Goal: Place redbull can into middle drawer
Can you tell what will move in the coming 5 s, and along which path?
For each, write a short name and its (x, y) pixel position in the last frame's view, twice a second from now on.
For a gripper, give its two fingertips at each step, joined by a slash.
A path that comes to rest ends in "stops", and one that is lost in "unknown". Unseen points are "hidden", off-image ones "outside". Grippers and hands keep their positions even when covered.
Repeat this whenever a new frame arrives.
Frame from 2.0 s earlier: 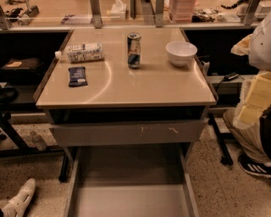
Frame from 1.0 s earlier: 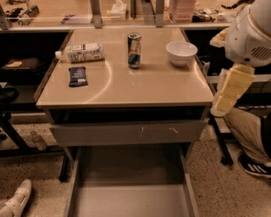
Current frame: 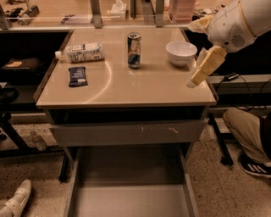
robot gripper with yellow fingers: (190, 85)/(189, 27) (179, 82)/(178, 24) (169, 77)/(171, 23) (160, 72)/(167, 21) (151, 67)/(162, 19) (144, 65)/(157, 21) (136, 64)/(150, 24) (133, 65)/(147, 28) (130, 65)/(143, 32) (129, 59)/(138, 37) (129, 55)/(135, 40)

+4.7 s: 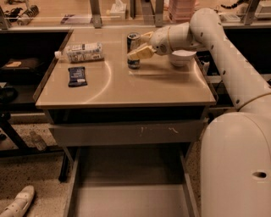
Red Bull can: (133, 50) (132, 51) (133, 51) (135, 50) (140, 52) (151, 62) (163, 81) (173, 109) (168, 131) (159, 144) (149, 157)
robot gripper with yellow fingers: (129, 56)/(136, 39) (129, 54)/(135, 40) (131, 53)/(136, 40) (133, 53)/(139, 39) (138, 55)/(144, 39) (148, 66)/(156, 48) (160, 86)/(169, 67) (169, 115)/(179, 96) (164, 137)/(174, 119) (155, 150)/(163, 133) (147, 164)/(153, 147)

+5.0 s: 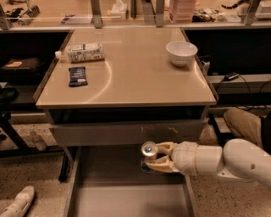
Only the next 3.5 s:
Red Bull can: (149, 157) (145, 167) (142, 170) (139, 172) (135, 174) (132, 174) stops
robot gripper with yellow fingers: (147, 164)/(153, 147) (142, 173)/(148, 157) (140, 176)/(145, 161) (137, 177)/(142, 163) (133, 179)/(138, 166) (130, 179)/(136, 167) stops

